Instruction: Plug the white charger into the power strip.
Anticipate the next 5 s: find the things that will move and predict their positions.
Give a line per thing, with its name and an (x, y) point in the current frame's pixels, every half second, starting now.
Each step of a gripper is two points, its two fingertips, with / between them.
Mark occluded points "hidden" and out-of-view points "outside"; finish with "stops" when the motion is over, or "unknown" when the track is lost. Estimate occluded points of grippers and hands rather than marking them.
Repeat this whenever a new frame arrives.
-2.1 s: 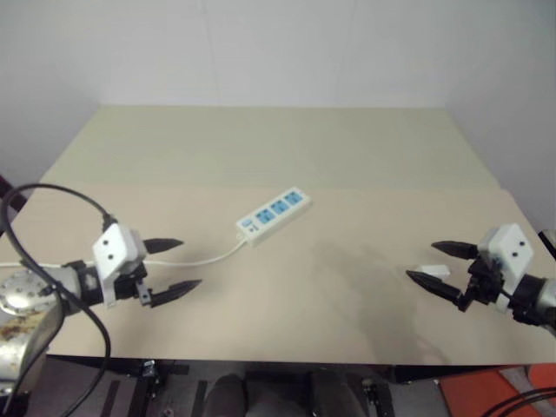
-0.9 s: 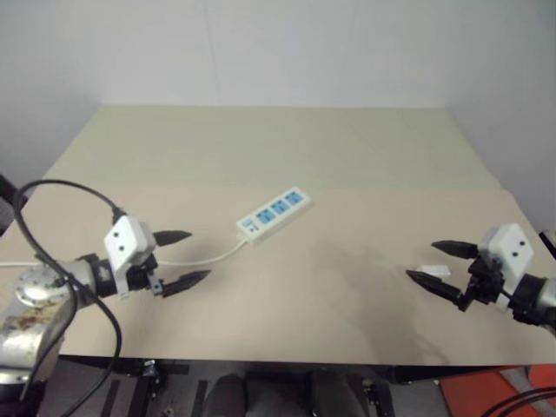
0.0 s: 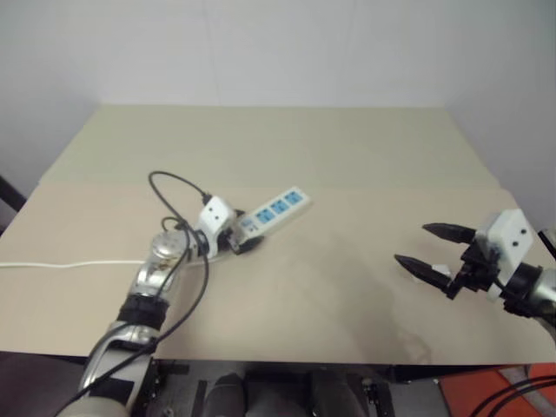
white power strip with blue sockets: (274, 215) (278, 213) (286, 235) (294, 262) (298, 278) (299, 279) (300, 280) (300, 280) (300, 279) (301, 276) (304, 273)
white charger: (433, 274) (433, 274) (433, 274) (433, 274) (433, 274) (433, 274) (433, 274) (432, 274) (424, 271) (368, 247) (296, 229)
left gripper: (265, 237)/(246, 212) (274, 232)/(255, 212) (273, 254)/(259, 229) (274, 281)/(265, 249) (273, 296)/(268, 260) (273, 296)/(270, 260) (274, 296)/(271, 261) (273, 296)/(270, 261) (273, 296)/(270, 260) (276, 293)/(272, 258) (279, 290)/(275, 256)
right gripper: (394, 255)/(421, 227) (395, 250)/(424, 222) (393, 247)/(422, 217) (392, 243)/(421, 213) (402, 248)/(426, 217) (424, 268)/(434, 233) (432, 286)/(431, 249) (426, 294)/(423, 261) (412, 284)/(412, 263) (355, 255)/(358, 239) (283, 234)/(289, 219)

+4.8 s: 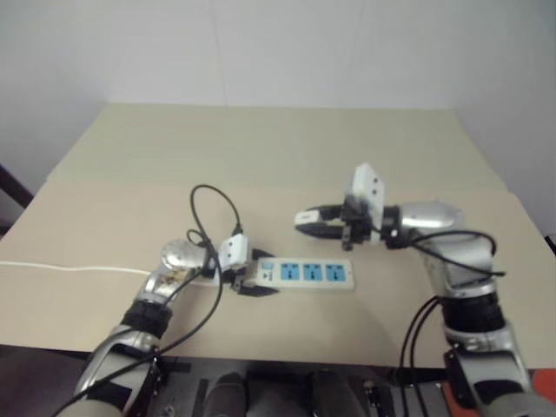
white charger: (308, 222) (278, 241) (279, 246) (280, 246) (280, 248) (279, 248) (280, 249) (286, 251) (290, 255) (287, 258) (287, 258)
right gripper: (295, 227)/(301, 212) (265, 244)/(271, 230) (265, 248)/(271, 235) (266, 249)/(272, 235) (266, 251)/(272, 237) (265, 250)/(271, 237) (266, 251)/(272, 238) (273, 253)/(280, 239) (277, 257)/(284, 242) (275, 261)/(281, 245) (274, 262)/(280, 247)

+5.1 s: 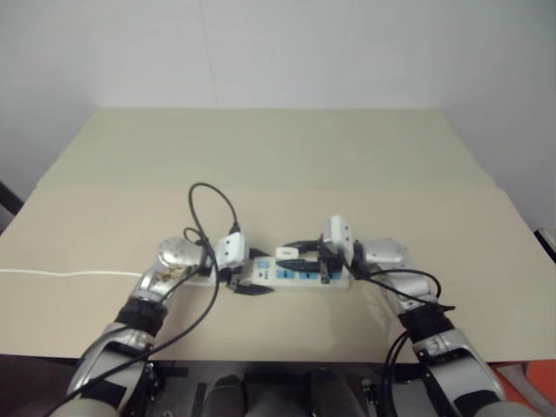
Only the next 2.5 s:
left gripper: (275, 290)/(270, 255) (274, 290)/(269, 255) (275, 290)/(270, 255) (263, 285)/(261, 247) (211, 277)/(203, 238) (206, 280)/(193, 243)
right gripper: (275, 262)/(281, 247) (278, 272)/(282, 245) (295, 274)/(301, 244) (335, 273)/(343, 242) (383, 277)/(396, 247) (392, 268)/(410, 241)

